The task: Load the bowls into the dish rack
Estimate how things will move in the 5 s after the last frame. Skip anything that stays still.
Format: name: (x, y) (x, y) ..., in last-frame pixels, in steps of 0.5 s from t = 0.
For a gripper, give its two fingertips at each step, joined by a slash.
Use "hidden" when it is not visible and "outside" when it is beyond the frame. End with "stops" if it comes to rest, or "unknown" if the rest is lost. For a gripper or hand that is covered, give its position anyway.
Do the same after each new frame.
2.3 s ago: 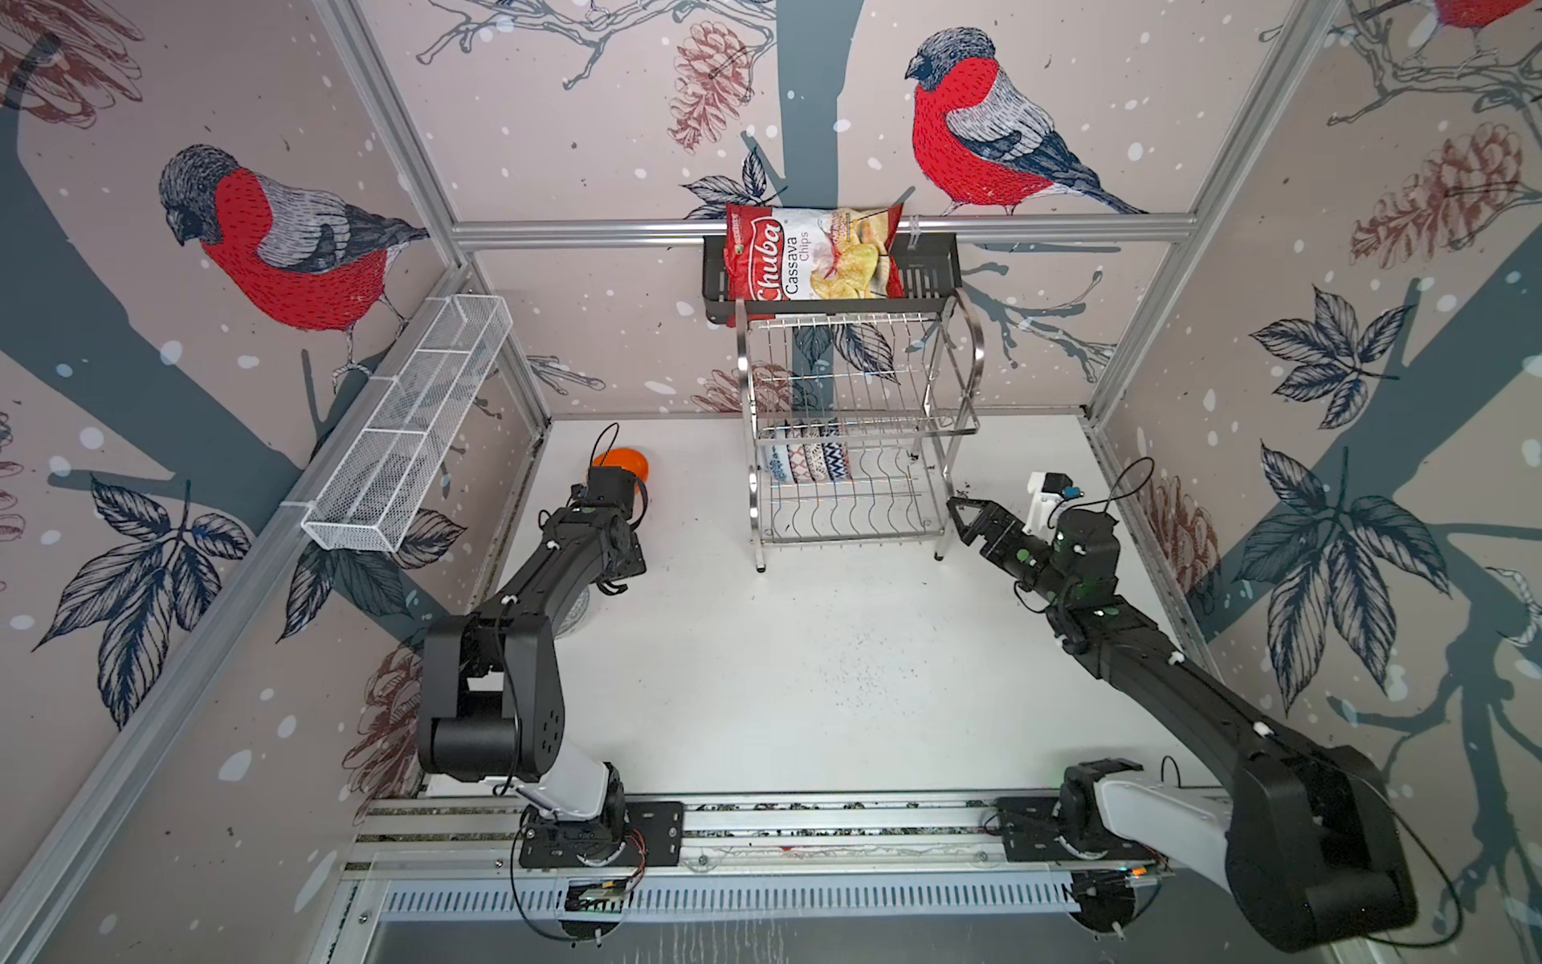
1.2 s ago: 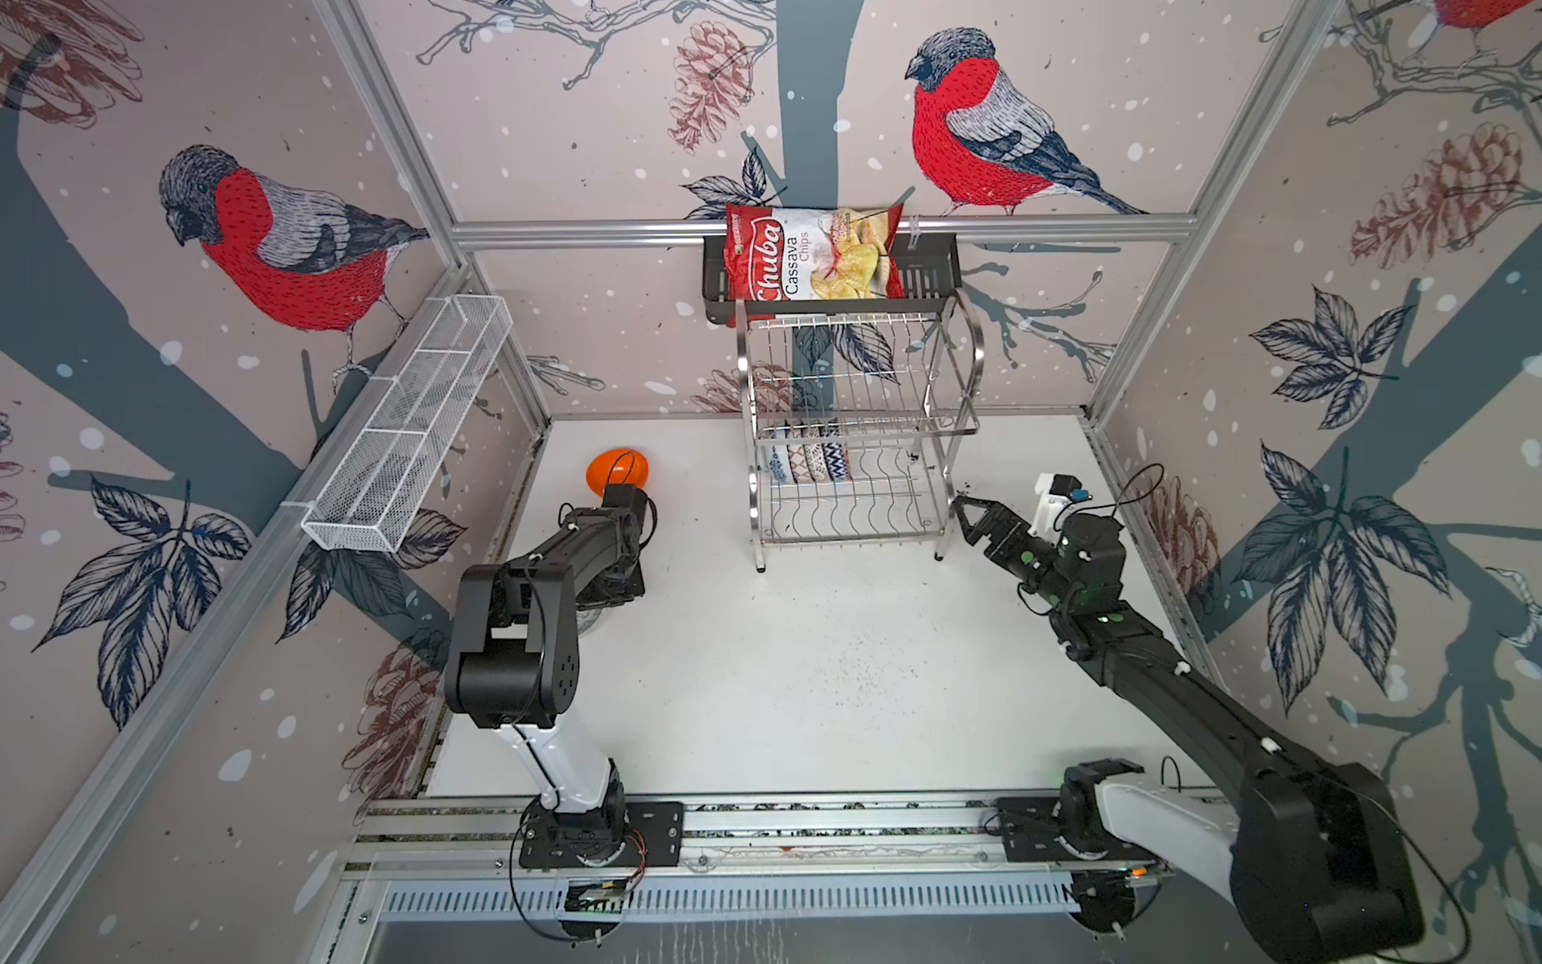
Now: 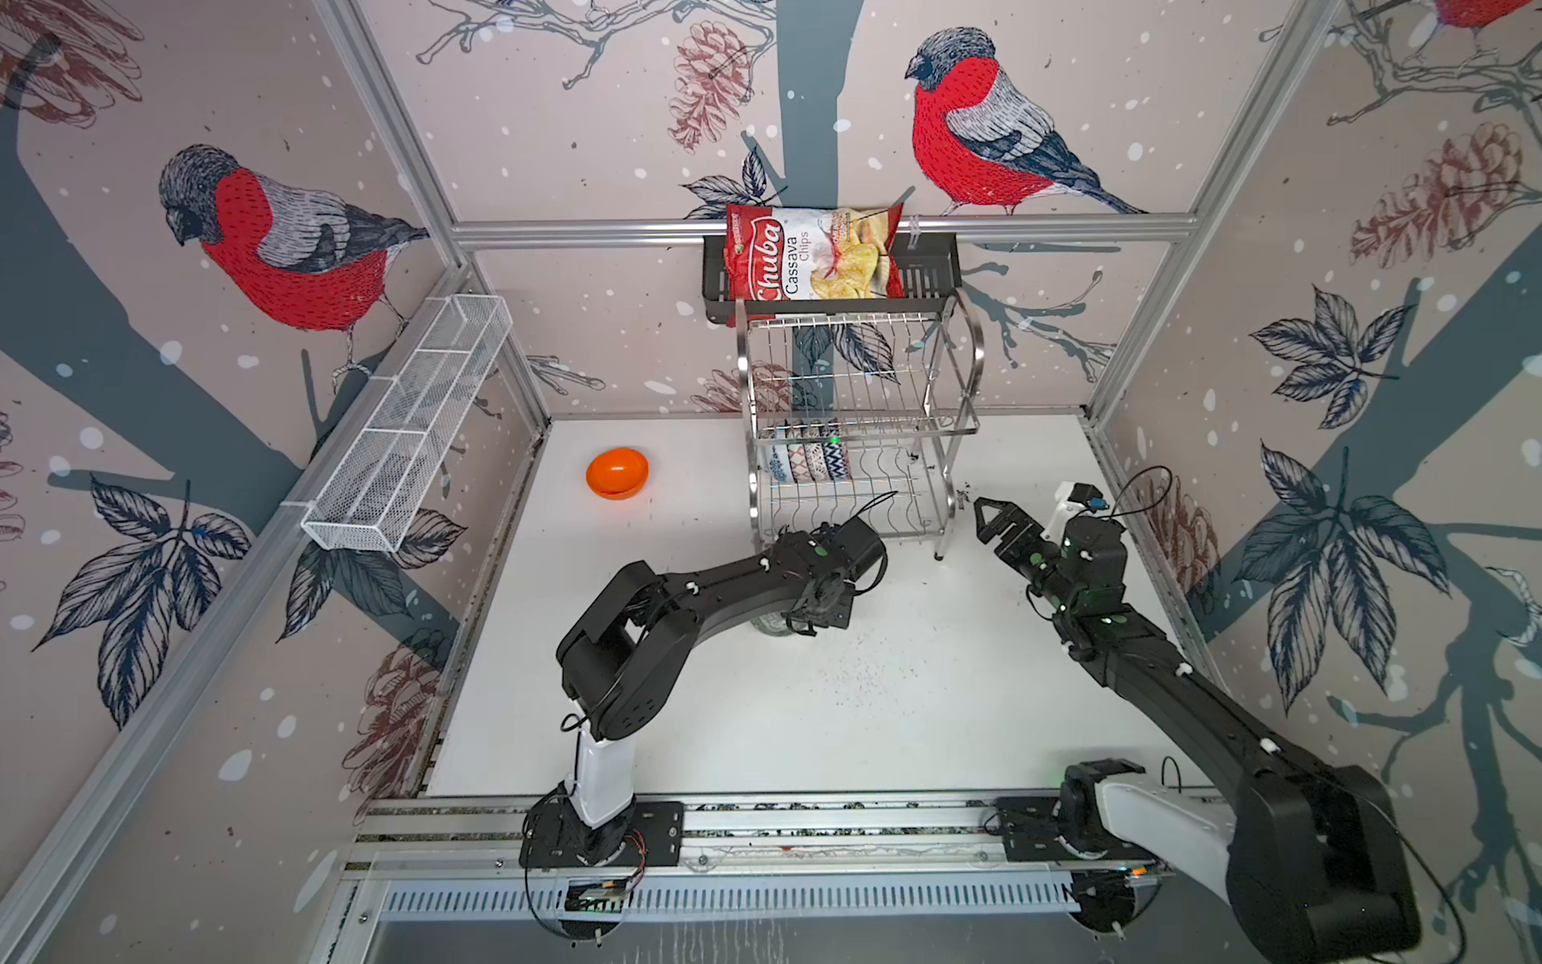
grey patterned bowl: (781, 602) (799, 603) (798, 598) (798, 598) (798, 598) (798, 598) (804, 594) (844, 566) (908, 501) (890, 498) (881, 495)
robot's left gripper: (816, 611)/(821, 612) (823, 612)/(849, 619) (783, 569)/(844, 577) (673, 581)/(718, 555) (679, 602)/(714, 571) (672, 605)/(708, 574) (678, 604)/(713, 574) (696, 570)/(732, 546) (765, 534)/(808, 523) (768, 518)/(814, 512) (761, 521)/(808, 515)
robot's right gripper: (979, 502)/(1014, 531) (980, 502)/(1016, 532) (956, 501)/(999, 524) (847, 553)/(904, 549) (767, 596)/(812, 580) (749, 621)/(775, 607) (770, 611)/(773, 610) (816, 576)/(819, 574) (890, 497)/(892, 496) (875, 492)/(877, 492) (878, 485)/(880, 485)

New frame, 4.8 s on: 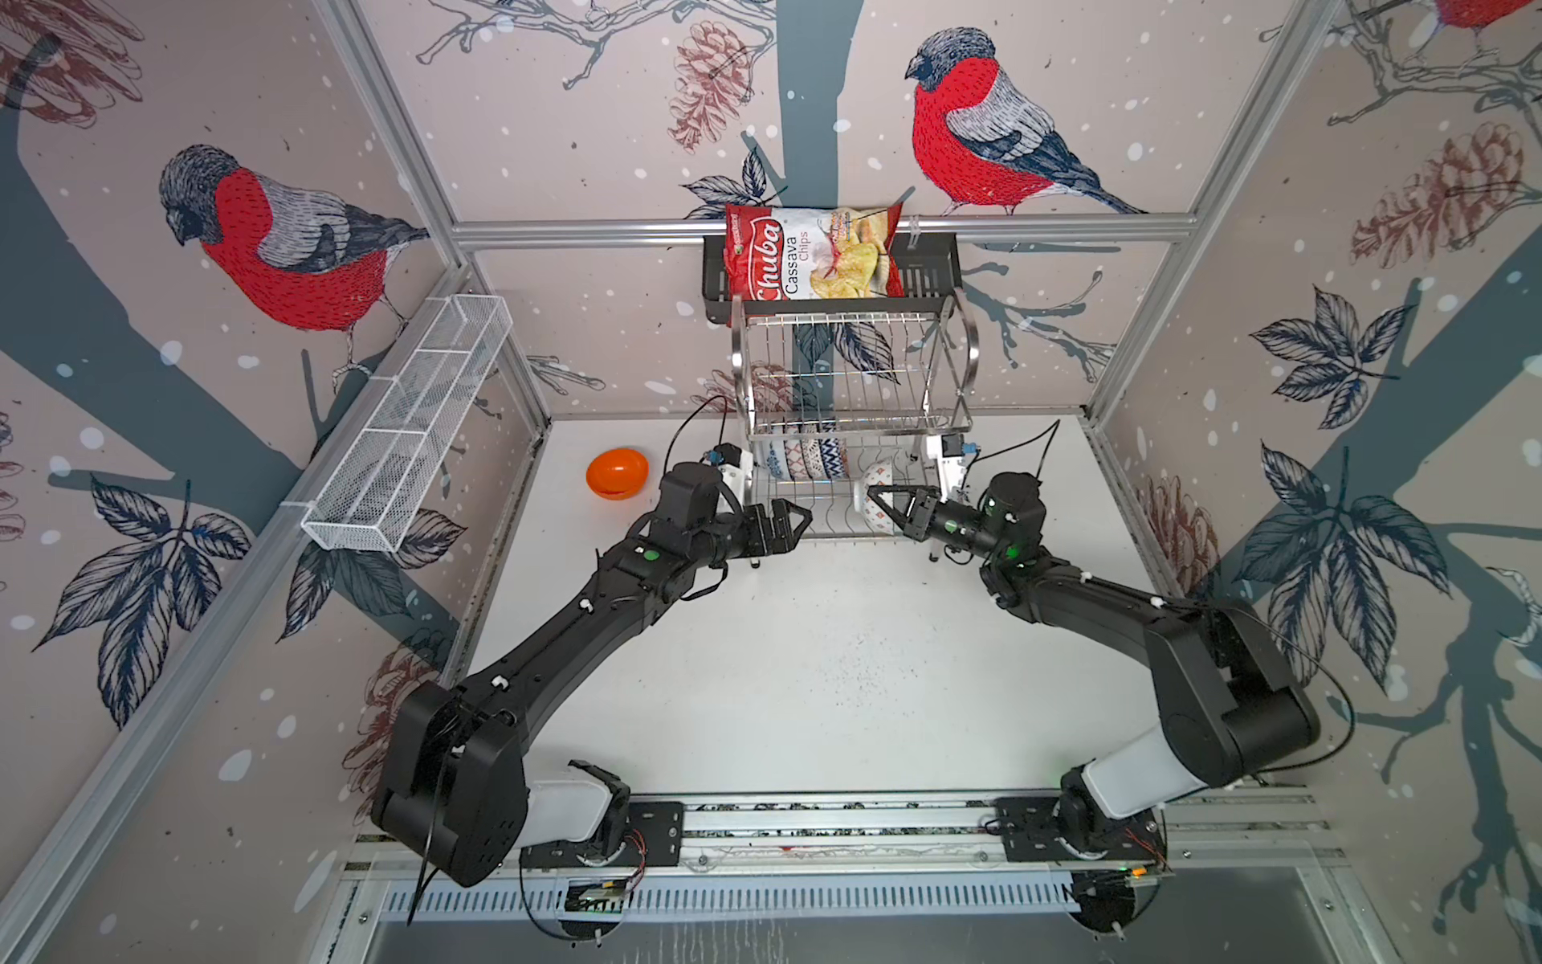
grey patterned bowl: (877, 496) (887, 494) (882, 506) (863, 492) (855, 487) (851, 477) (851, 477) (854, 471) (854, 466) stops
robot's right gripper: (871, 489)/(872, 489) (883, 485)/(885, 485) (874, 494)/(876, 495) (854, 479)/(856, 480) (850, 469)/(851, 470) (845, 462)/(847, 463) (848, 468)/(850, 468) (855, 463)/(858, 464) (855, 457)/(857, 457) (851, 450)/(853, 451) (851, 443)/(853, 443)

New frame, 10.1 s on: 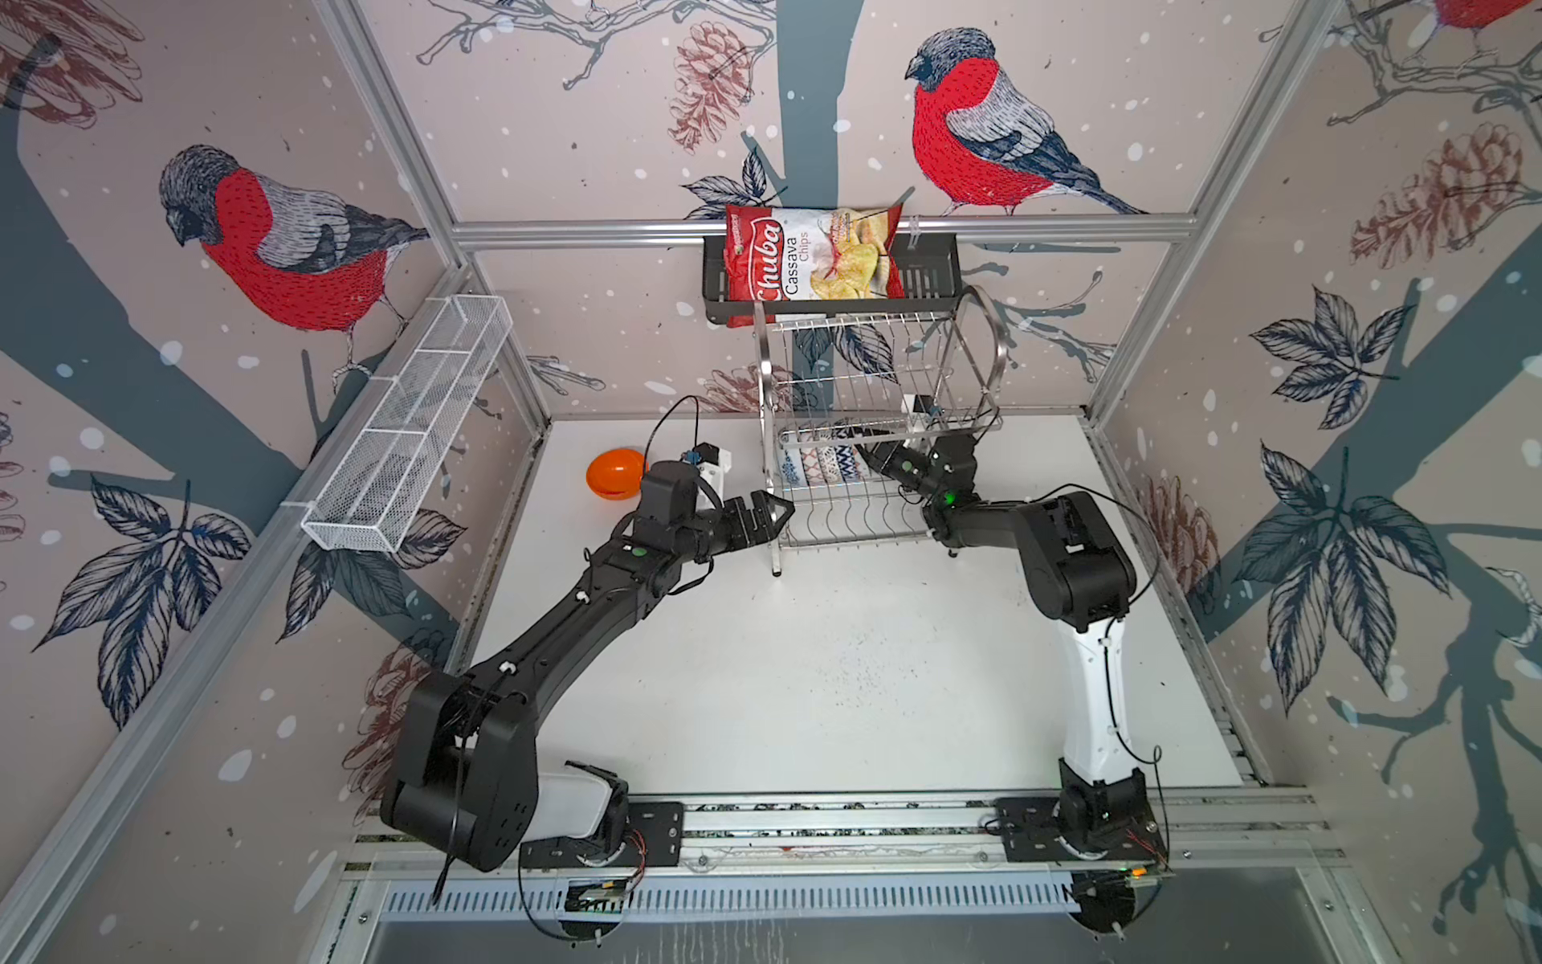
robot's right gripper: (849, 433)/(852, 435) (850, 433)/(852, 434) (851, 431)/(853, 433) (852, 429)/(856, 433) (854, 432)/(861, 437) (857, 430)/(865, 437) (859, 427)/(866, 436) (862, 432)/(875, 445) (866, 437)/(884, 454) stops

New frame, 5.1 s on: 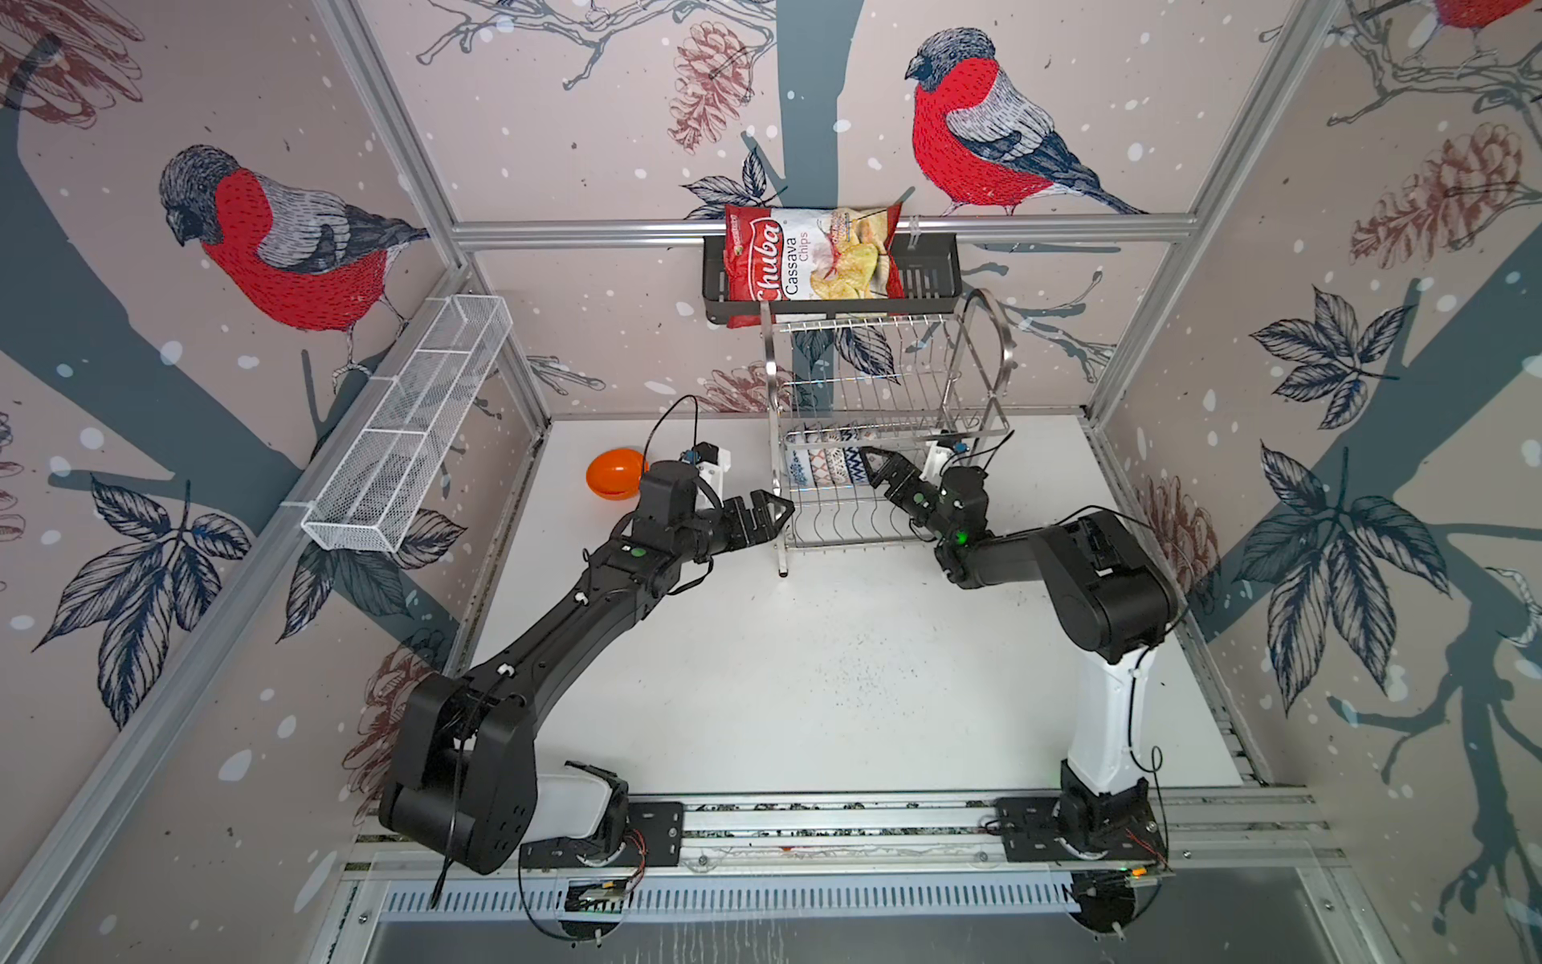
orange bowl: (617, 472) (617, 472) (617, 472) (617, 472) (617, 472) (617, 472) (617, 473) (619, 477) (621, 481) (655, 497) (690, 538)
robot's left gripper: (750, 519)/(792, 507) (750, 519)/(792, 506) (750, 518)/(792, 506) (741, 517)/(784, 503) (675, 507)/(719, 482) (608, 517)/(643, 483) (601, 516)/(622, 485) (602, 501)/(612, 484) (606, 505)/(608, 503) (646, 516)/(649, 514) (674, 564)/(677, 561)
robot's right gripper: (860, 450)/(883, 467) (865, 453)/(888, 469) (869, 460)/(893, 475) (878, 468)/(908, 481) (878, 476)/(914, 487) (868, 500)/(908, 506) (865, 501)/(903, 505) (865, 501)/(903, 505) (873, 502)/(911, 506) (885, 494)/(923, 502) (915, 497)/(959, 511)

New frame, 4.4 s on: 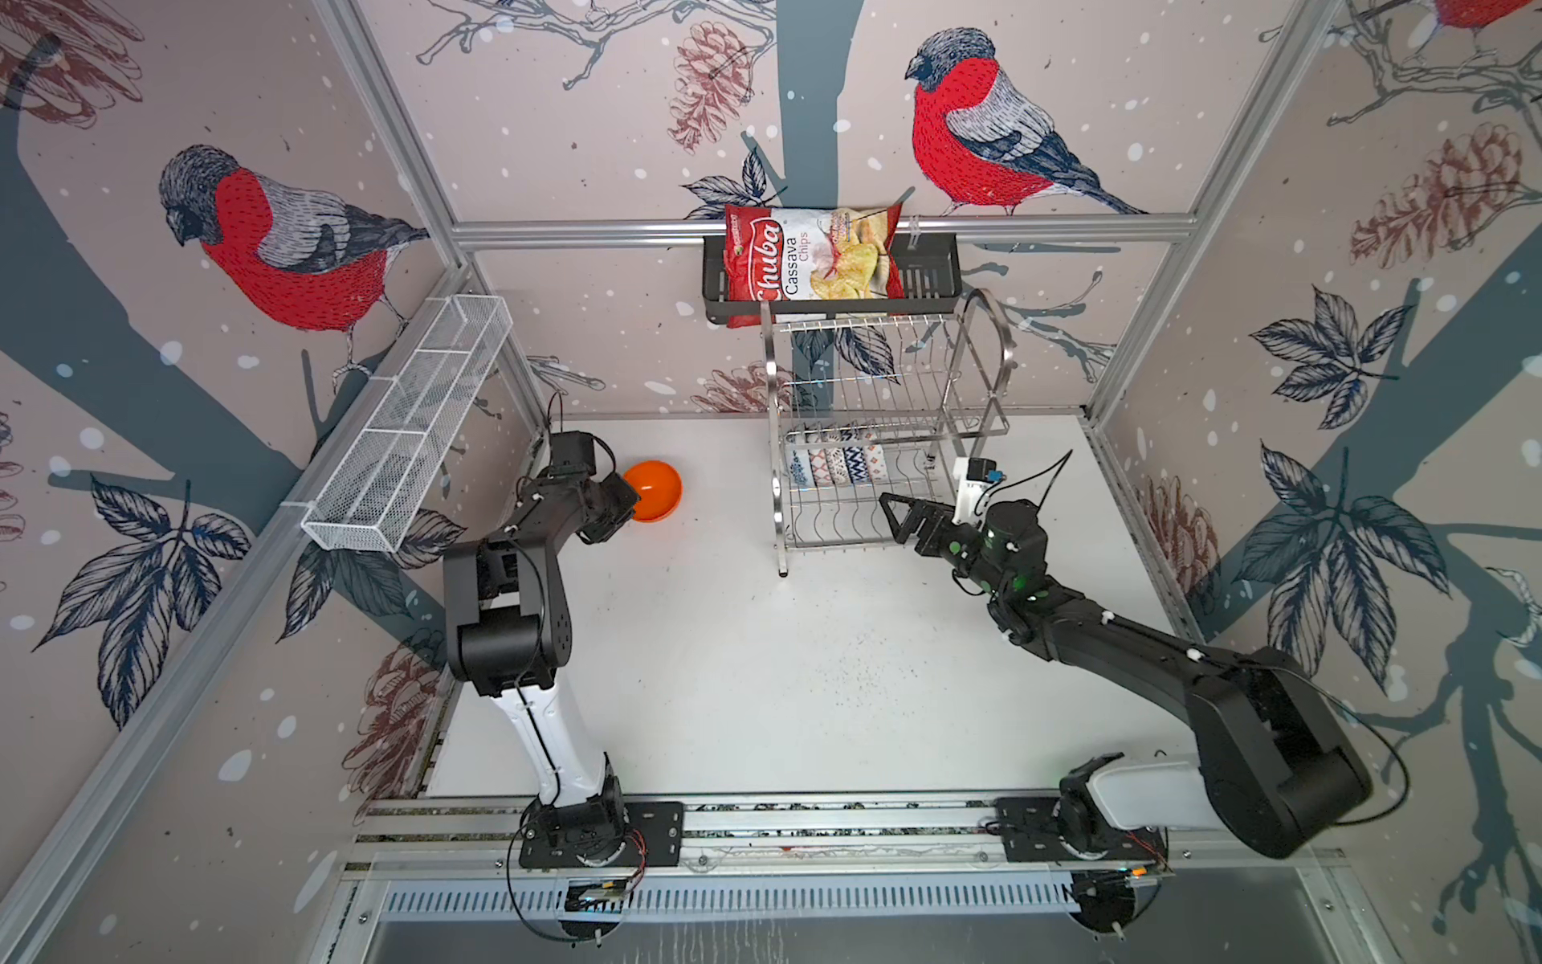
orange bowl: (648, 489) (683, 530) (712, 567) (729, 592) (756, 607) (814, 609) (838, 605) stops
robot's left gripper: (631, 511)/(633, 509) (673, 559)/(676, 557) (696, 589)/(699, 587) (707, 608)/(710, 606) (735, 625)/(738, 623) (790, 619)/(793, 618) (807, 611)/(812, 610) (796, 597)/(833, 591) (702, 536)/(753, 520) (666, 547)/(711, 526) (675, 552)/(718, 532)
robot's right gripper: (883, 496)/(921, 503) (906, 490)/(948, 504) (973, 505)/(1012, 523) (941, 509)/(965, 519) (924, 500)/(952, 513) (932, 518)/(977, 539) (934, 526)/(979, 545) (929, 525)/(975, 541) (844, 553)/(894, 546) (780, 607)/(819, 591) (776, 619)/(808, 603)

